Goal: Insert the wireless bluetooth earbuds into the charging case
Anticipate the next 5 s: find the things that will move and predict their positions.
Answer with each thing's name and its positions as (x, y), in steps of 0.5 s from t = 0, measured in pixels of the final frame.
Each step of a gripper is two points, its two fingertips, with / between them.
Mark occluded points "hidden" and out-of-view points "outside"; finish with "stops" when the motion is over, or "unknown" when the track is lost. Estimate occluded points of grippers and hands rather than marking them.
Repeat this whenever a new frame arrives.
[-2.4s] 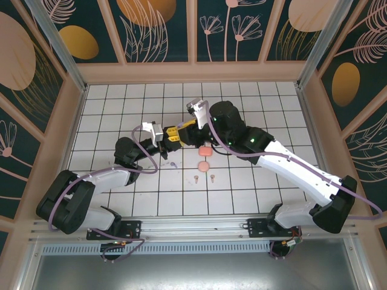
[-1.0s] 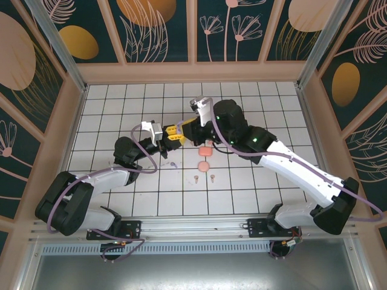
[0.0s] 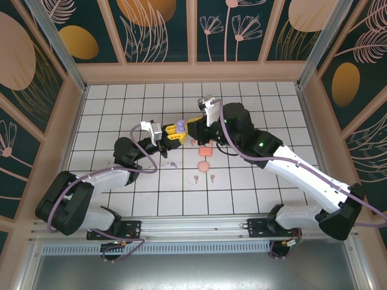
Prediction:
round purple charging case: (181, 126) (181, 126) (181, 125) (181, 124) (180, 124) (180, 124) (180, 124) (179, 124) (172, 121) (157, 116) (142, 111)
purple earbud: (181, 127) (181, 126) hidden hidden (180, 125) hidden hidden (180, 126) (173, 122) (159, 117) (144, 112)
robot's left gripper: (184, 129)/(186, 133) (184, 129)/(186, 133) (184, 129)/(185, 132) (184, 128)/(185, 131) (183, 127)/(185, 130) (183, 127)/(185, 130) (183, 127)/(185, 131) (184, 128)/(186, 131) (178, 125)/(180, 128) (158, 117)/(161, 119) (144, 112)/(147, 114)
robot's right gripper: (187, 124)/(188, 123) (184, 125)/(185, 124) (182, 127)/(183, 126) (184, 119)/(198, 113) (183, 118)/(198, 112) (181, 123)/(196, 117) (181, 124)/(196, 119) (184, 123)/(198, 119) (193, 114)/(205, 110) (190, 148)/(201, 146) (177, 164)/(185, 158)

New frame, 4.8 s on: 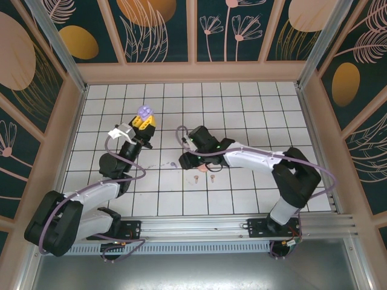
round purple charging case: (145, 112) (137, 110) (131, 109) (131, 109) (131, 109) (131, 109) (134, 110) (140, 112) (146, 114) (155, 116) (164, 118)
purple earbud: (148, 113) (139, 110) (134, 109) (133, 110) (133, 110) (133, 110) (137, 111) (142, 113) (147, 114) hidden hidden
robot's left gripper: (148, 114)/(151, 116) (139, 111)/(142, 112) (134, 110)/(138, 111) (134, 110)/(137, 111) (134, 110)/(137, 112) (134, 110)/(137, 112) (134, 110)/(137, 112) (138, 112)/(142, 113) (150, 117)/(153, 119) (170, 125)/(172, 128) (175, 124)/(177, 127)
robot's right gripper: (183, 162)/(192, 158) (173, 165)/(181, 159) (170, 165)/(176, 159) (170, 164)/(176, 160) (170, 165)/(175, 160) (171, 164)/(173, 162) (174, 163)/(176, 162) (180, 147)/(182, 146) (181, 121)/(183, 120) (178, 107)/(180, 106) (173, 112)/(175, 111)

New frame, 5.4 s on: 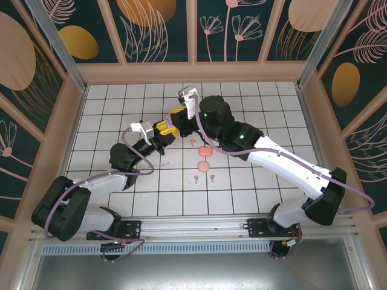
robot's right gripper: (171, 113)/(173, 112) (169, 114)/(171, 113) (169, 115)/(171, 114) (168, 117)/(171, 115) (163, 119)/(171, 113) (159, 114)/(173, 104) (164, 106)/(178, 98) (164, 114)/(181, 104) (166, 117)/(182, 107) (171, 116)/(187, 107) (179, 107)/(192, 101)

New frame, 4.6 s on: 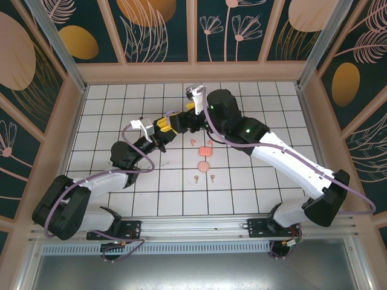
round purple charging case: (172, 118) (175, 118) (179, 121) (183, 125) (182, 120) (175, 129) (171, 132) stops
robot's left gripper: (176, 120)/(178, 123) (177, 121)/(179, 124) (181, 123)/(183, 126) (185, 126)/(186, 129) (183, 120)/(185, 122) (173, 132)/(175, 132) (171, 135)/(174, 134) (166, 133)/(171, 131) (150, 127)/(155, 124) (149, 117)/(155, 114) (147, 117)/(154, 114)
robot's right gripper: (171, 116)/(187, 107) (182, 100)/(192, 96) (179, 103)/(180, 103) (188, 119)/(188, 118) (208, 119)/(215, 119) (211, 137)/(223, 139) (213, 140)/(225, 142) (214, 143)/(229, 144) (213, 147)/(228, 148) (205, 152)/(221, 153) (201, 148)/(217, 149)

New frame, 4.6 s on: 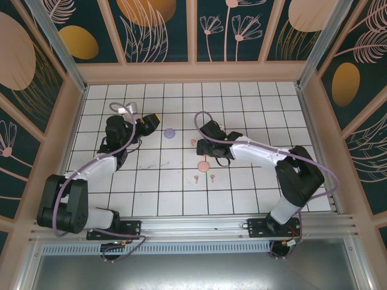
rectangular coral charging case: (206, 151) (206, 151) (206, 151) (206, 151) (204, 149) (200, 124) (194, 121) (188, 119) stops
robot's left gripper: (152, 118)/(158, 116) (146, 117)/(154, 114) (144, 118)/(152, 114) (143, 118)/(151, 114) (143, 119)/(151, 115) (159, 127)/(166, 126) (176, 129)/(180, 129) (181, 125)/(185, 126) (183, 121)/(186, 121) stops
robot's right gripper: (203, 148)/(218, 149) (200, 148)/(216, 149) (199, 148)/(214, 149) (201, 149)/(212, 150) (199, 145)/(211, 146) (196, 118)/(206, 123) (187, 111)/(196, 118) (182, 111)/(190, 119) (180, 112)/(188, 120) (182, 112)/(189, 119) (191, 103)/(202, 113)

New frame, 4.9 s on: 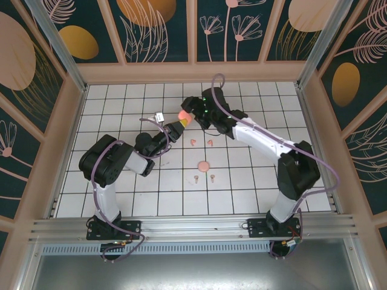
rectangular coral charging case: (184, 117) (190, 121) (195, 124) (194, 123) (195, 123) (195, 123) (194, 123) (197, 122) (204, 119) (206, 122) (207, 127)
robot's left gripper: (185, 121)/(186, 121) (190, 122)/(191, 123) (194, 128)/(194, 128) (192, 127)/(193, 128) (192, 127)/(193, 128) (192, 127)/(192, 128) (192, 127)/(192, 128) (193, 127)/(193, 128) (192, 127)/(195, 130) (195, 118)/(199, 125) (197, 124)/(200, 130)
robot's right gripper: (185, 106)/(195, 116) (201, 121)/(214, 123) (197, 127)/(208, 125) (203, 122)/(213, 121) (207, 128)/(214, 128) (203, 124)/(207, 123) (199, 125)/(203, 125) (199, 124)/(200, 124) (206, 121)/(207, 121) (216, 119)/(216, 119) (214, 127)/(214, 127)

